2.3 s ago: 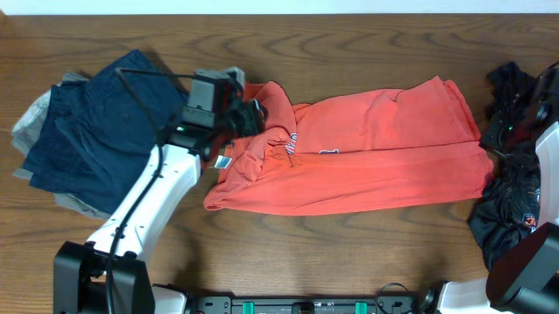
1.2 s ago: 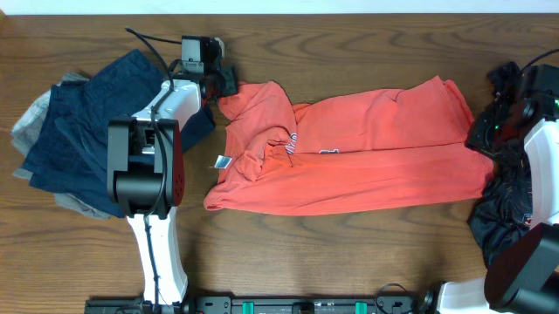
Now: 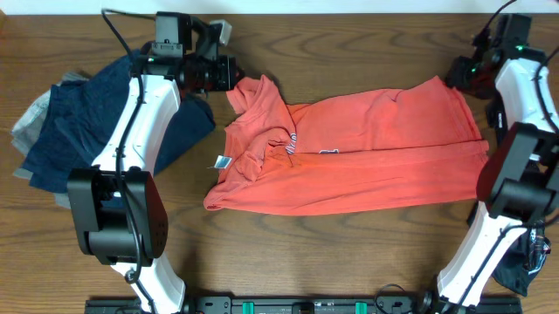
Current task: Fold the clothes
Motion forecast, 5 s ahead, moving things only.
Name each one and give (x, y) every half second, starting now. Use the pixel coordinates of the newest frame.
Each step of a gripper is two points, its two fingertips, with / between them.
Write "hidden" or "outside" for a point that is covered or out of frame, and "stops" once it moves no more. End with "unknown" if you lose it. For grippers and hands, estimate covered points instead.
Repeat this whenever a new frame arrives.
red T-shirt: (349, 153) (348, 150) (348, 150) (348, 151) (348, 151) (347, 157) (345, 164) (343, 168) (342, 172) (341, 177) (341, 180)
robot's left gripper: (243, 70)/(243, 70) (247, 25)/(247, 25) (254, 38)/(255, 38) (259, 49)/(260, 50) (259, 50)/(260, 51) (266, 70)/(266, 70) (269, 108)/(270, 108) (259, 154)/(260, 154) (227, 162)/(228, 162) (206, 175)/(207, 175) (200, 191)/(202, 191)
robot's right gripper: (443, 80)/(461, 87) (424, 93)/(440, 99) (428, 88)/(447, 94) (437, 70)/(455, 76) (442, 85)/(442, 85) (477, 96)/(477, 96) (497, 129)/(497, 129) (497, 149)/(497, 149) (508, 167)/(508, 167) (502, 171)/(502, 171) (492, 162)/(501, 167)

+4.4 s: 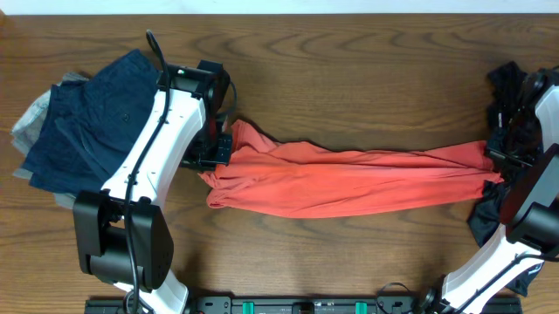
robot's left gripper: (207, 173)/(208, 173) (201, 191)/(202, 191) (217, 165)/(218, 165) (274, 148)/(276, 149) (291, 160)/(307, 170) (273, 153)/(292, 163) (253, 172)/(263, 173) (274, 179)/(287, 181) (246, 142)/(266, 143) (245, 147)/(266, 148) (231, 145)/(252, 145)
robot's right gripper: (501, 173)/(501, 173) (495, 162)/(497, 163) (491, 163)/(501, 168) (484, 165)/(496, 171) (482, 164)/(496, 171) (466, 155)/(493, 165) (466, 156)/(493, 166) (466, 156)/(493, 167) (472, 156)/(504, 166) (469, 168)/(479, 171) (489, 144)/(489, 144)

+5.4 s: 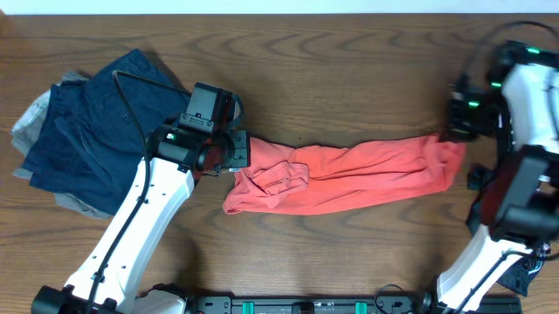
red T-shirt: (339, 175) (322, 178) (321, 178) (321, 178) (314, 181) (293, 184) (262, 180) (276, 186) (286, 189) (291, 188) (297, 186)
robot's left gripper: (229, 150)/(250, 149) (228, 153)/(249, 152) (224, 155)/(252, 154) (232, 169)/(260, 170) (250, 179)/(257, 179) (192, 161)/(193, 161) (249, 156)/(250, 156) (304, 184)/(307, 185) (233, 112)/(250, 113) (203, 118)/(220, 117) (189, 120)/(206, 117)
robot's right gripper: (442, 140)/(442, 140) (358, 162)/(358, 162) (337, 167)/(351, 165) (380, 137)/(398, 137) (385, 138)/(403, 139) (408, 135)/(428, 136) (411, 136)/(432, 138) (410, 137)/(432, 138) (364, 133)/(381, 131) (296, 141)/(315, 134) (305, 176)/(305, 176)

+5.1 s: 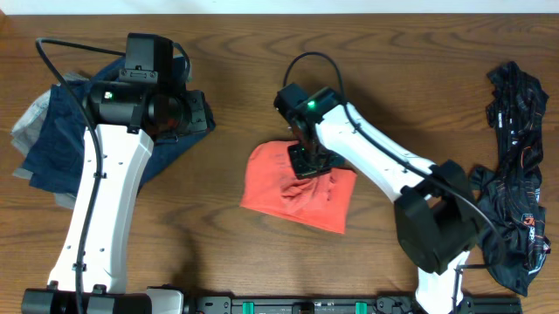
red T-shirt: (298, 186) (323, 196) (339, 205) (344, 208) (348, 210) (350, 208) (350, 199) (354, 176) (354, 176) (354, 176) (347, 178)
robot's left gripper: (189, 120)/(206, 117) (189, 123)/(206, 120) (189, 126)/(207, 123) (189, 127)/(207, 124) (233, 136)/(252, 137) (293, 159)/(309, 164) (306, 172)/(321, 177) (273, 157)/(287, 158) (297, 127)/(311, 131) (309, 166)/(321, 170) (291, 194)/(303, 196)
robot's right gripper: (313, 175)/(313, 175) (341, 195)/(341, 195) (365, 199)/(365, 199) (388, 226)/(396, 225) (378, 214)/(388, 216) (378, 217)/(389, 219) (374, 200)/(383, 202) (382, 156)/(395, 156) (375, 148)/(388, 148) (374, 177)/(385, 178) (394, 163)/(408, 165)

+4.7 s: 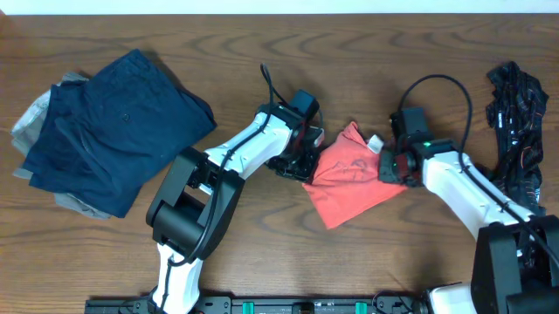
red T-shirt: (354, 176) (342, 179) (341, 180) (341, 180) (330, 176) (239, 106) (194, 108) (149, 109) (113, 111) stops
robot's left gripper: (300, 178)/(312, 182) (286, 195)/(298, 197) (285, 130)/(317, 144) (314, 150)/(337, 162) (338, 168)/(339, 169) (188, 71)/(190, 71) (57, 124)/(94, 100) (157, 90)/(194, 84) (183, 176)/(227, 172) (160, 180)/(209, 180) (143, 218)/(194, 220)
robot's right gripper: (389, 171)/(399, 173) (393, 163)/(409, 165) (411, 157)/(434, 161) (428, 157)/(454, 162) (428, 160)/(454, 166) (428, 161)/(454, 167) (428, 162)/(454, 168) (395, 125)/(438, 133) (397, 173)/(442, 180) (418, 179)/(468, 181) (416, 217)/(465, 220)

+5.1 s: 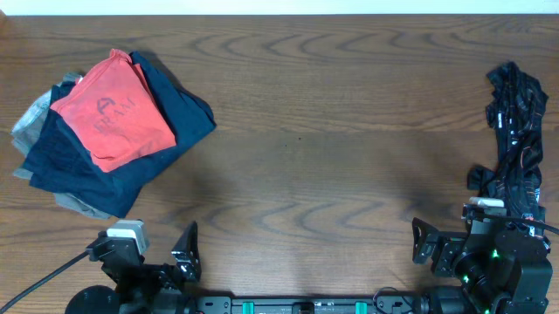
robot's left gripper: (145, 221)/(195, 223) (149, 239)/(198, 240) (149, 240)/(198, 240) (149, 240)/(198, 240) (149, 240)/(198, 240) (148, 231)/(196, 230) (148, 183)/(192, 177) (152, 181)/(194, 174) (152, 181)/(194, 174) (145, 182)/(188, 174) (149, 180)/(193, 175)
robot's right gripper: (415, 218)/(465, 221) (417, 212)/(467, 214) (397, 176)/(448, 164) (391, 181)/(438, 169) stops

